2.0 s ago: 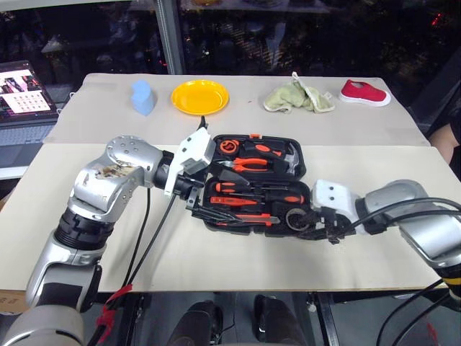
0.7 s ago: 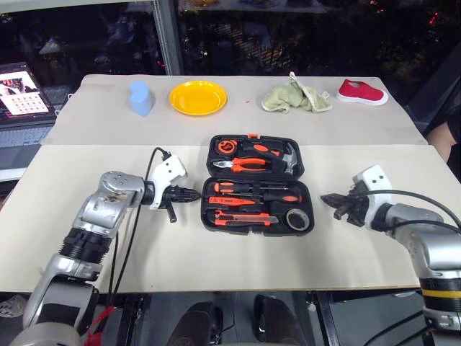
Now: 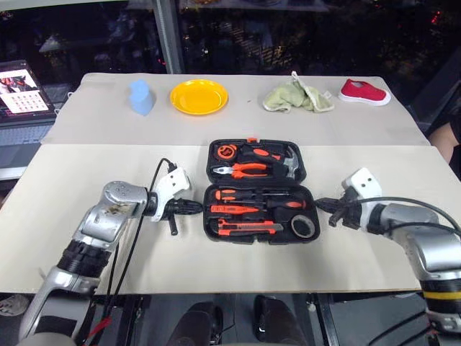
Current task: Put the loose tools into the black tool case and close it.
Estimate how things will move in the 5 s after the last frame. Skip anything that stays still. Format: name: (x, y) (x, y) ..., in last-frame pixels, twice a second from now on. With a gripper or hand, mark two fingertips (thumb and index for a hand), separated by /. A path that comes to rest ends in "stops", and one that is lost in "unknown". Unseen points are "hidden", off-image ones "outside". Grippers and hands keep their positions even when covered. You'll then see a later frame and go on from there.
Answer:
black tool case: (259, 192) (252, 214) (247, 218) (249, 218) (249, 218) (249, 218) (248, 218) (246, 218) (255, 177) (256, 186) (246, 204)
left gripper: (203, 206)/(203, 210) (195, 234)/(195, 238) (186, 235)/(185, 238) (200, 168)/(197, 172) (197, 185)/(196, 189) (197, 192)/(196, 195) (197, 190)/(196, 194) (197, 189)/(196, 192) (204, 156)/(202, 161) (207, 161)/(208, 166) (192, 169)/(196, 184)
right gripper: (314, 201)/(315, 204) (311, 229)/(311, 233) (308, 240)/(309, 243) (326, 178)/(306, 189) (294, 187)/(292, 191) (287, 190)/(287, 194) (289, 190)/(289, 194) (293, 190)/(294, 193) (305, 159)/(305, 162) (310, 174)/(308, 177) (306, 198)/(302, 205)
human hand: outside outside outside outside (454, 148)/(457, 154) (437, 110)/(441, 115) (437, 112)/(438, 121) (440, 113)/(439, 125) (454, 111)/(457, 117) (449, 110)/(452, 118) (436, 111)/(437, 122)

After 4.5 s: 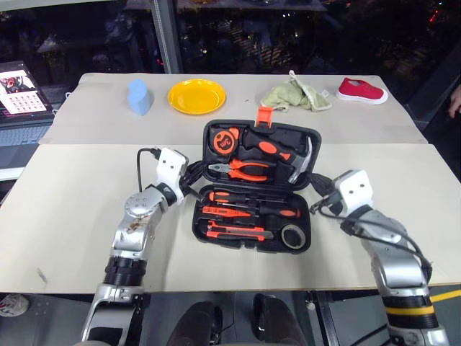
black tool case: (256, 186) (246, 204) (236, 223) (219, 225) (208, 223) (208, 223) (211, 224) (224, 232) (238, 241) (246, 222) (246, 222)
left gripper: (207, 161)/(208, 166) (192, 169)/(196, 184) (178, 177)/(184, 203) (159, 185)/(164, 215) (150, 192)/(151, 223) (128, 197)/(130, 220) (165, 191)/(163, 195) (170, 212)/(168, 215) (176, 232)/(175, 236) (190, 243)/(188, 247) (195, 198)/(193, 203)
right gripper: (310, 174)/(308, 177) (306, 198)/(302, 205) (303, 221)/(296, 233) (309, 243)/(299, 265) (316, 257)/(305, 284) (296, 270)/(291, 291) (268, 279)/(268, 282) (263, 288)/(263, 292) (261, 280)/(261, 283) (282, 244)/(282, 247) (298, 234)/(297, 237)
human hand: (449, 110)/(452, 118) (436, 111)/(437, 122) (423, 113)/(422, 127) (429, 115)/(429, 129) (439, 119)/(438, 132) (438, 119)/(436, 133) (436, 117)/(433, 130) (438, 119)/(435, 132) stops

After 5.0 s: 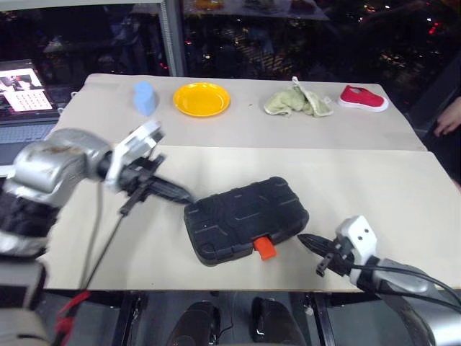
black tool case: (246, 222) (244, 222) (243, 222) (242, 222) (239, 220) (237, 213) (241, 215) stops
left gripper: (195, 198)/(193, 203) (213, 201)/(212, 205) (232, 204)/(230, 208) (246, 207)/(245, 210) (249, 207)/(248, 210) (254, 208)/(252, 211) (258, 211)/(256, 214) stops
right gripper: (298, 234)/(297, 237) (284, 243)/(283, 246) (269, 252)/(269, 255) (258, 259)/(257, 262) (250, 251)/(249, 254) (259, 236)/(258, 240) (256, 257)/(256, 260) (253, 256)/(252, 259) (252, 244)/(251, 247) (264, 241)/(254, 251) (264, 240)/(247, 249)
human hand: (437, 121)/(435, 135) (434, 121)/(432, 134) (431, 121)/(429, 134) (429, 121)/(426, 133) (424, 119)/(422, 131) (424, 119)/(422, 131) (431, 122)/(429, 134) (430, 122)/(428, 134) (429, 121)/(427, 133) (433, 121)/(429, 133) (433, 130)/(435, 142)

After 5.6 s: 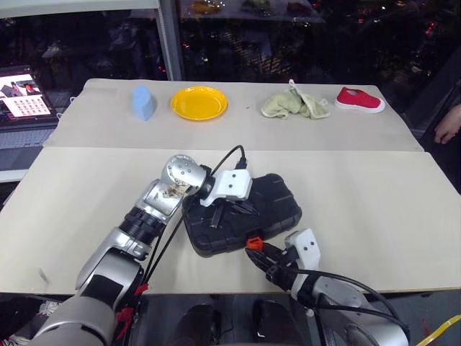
left gripper: (259, 212)/(258, 215) (261, 213)/(260, 216) (263, 213)/(261, 216) (264, 213)/(262, 216) (262, 212)/(261, 215) (262, 211)/(260, 214) (262, 211)/(261, 214) (262, 211)/(261, 214) (262, 211)/(261, 214) (262, 211)/(261, 214) (249, 209)/(246, 215)
right gripper: (258, 243)/(245, 248) (262, 243)/(249, 250) (264, 244)/(250, 252) (265, 244)/(251, 252) (266, 242)/(246, 258) (274, 248)/(257, 265) (258, 250)/(256, 253) (255, 251)/(253, 253) (256, 253)/(255, 256) (255, 243)/(254, 245) (275, 231)/(271, 238)

